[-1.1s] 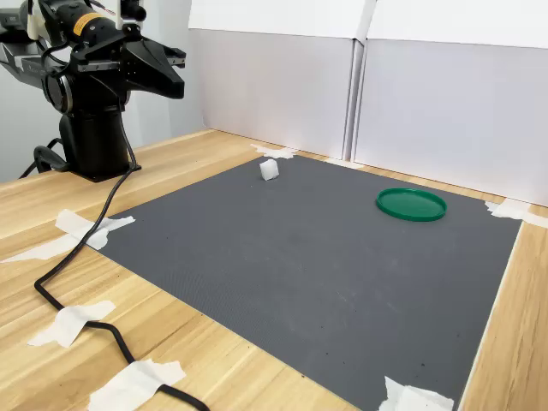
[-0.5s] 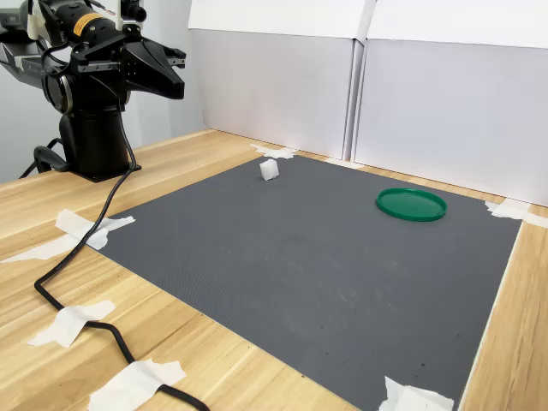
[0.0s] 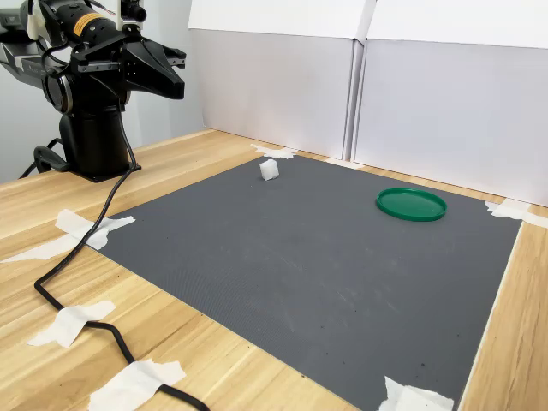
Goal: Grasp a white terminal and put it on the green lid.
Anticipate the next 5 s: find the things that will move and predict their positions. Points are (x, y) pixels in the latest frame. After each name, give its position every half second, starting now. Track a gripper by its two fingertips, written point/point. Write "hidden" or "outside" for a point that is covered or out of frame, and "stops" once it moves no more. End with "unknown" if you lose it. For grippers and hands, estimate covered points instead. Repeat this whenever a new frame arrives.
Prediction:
white terminal: (269, 170) (269, 170) (269, 170) (269, 170) (269, 170) (269, 170) (269, 170) (269, 169) (269, 169) (294, 170) (357, 170)
black robot gripper: (197, 87)/(200, 86) (201, 95)/(207, 92) (205, 104)/(214, 98) (212, 106)/(224, 97) (234, 123)/(246, 107) (256, 150)/(266, 132) (264, 168)/(278, 150) (265, 175)/(276, 160) (268, 171)/(272, 164) (294, 170)/(296, 164) (357, 170)/(359, 164)

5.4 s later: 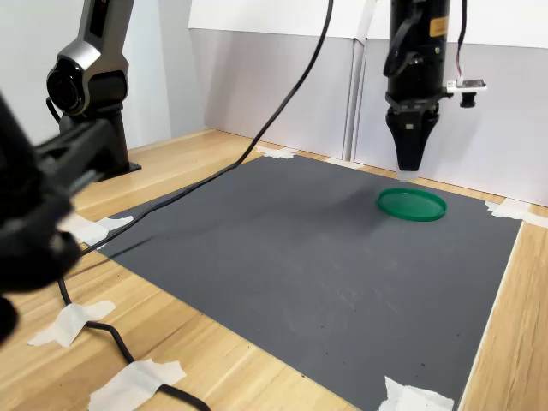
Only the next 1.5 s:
white terminal: (408, 170) (408, 193) (411, 205) (411, 205)
black robot gripper: (408, 170)/(409, 164) (409, 195)/(410, 187) (413, 207)/(414, 189) (376, 117)/(380, 106)

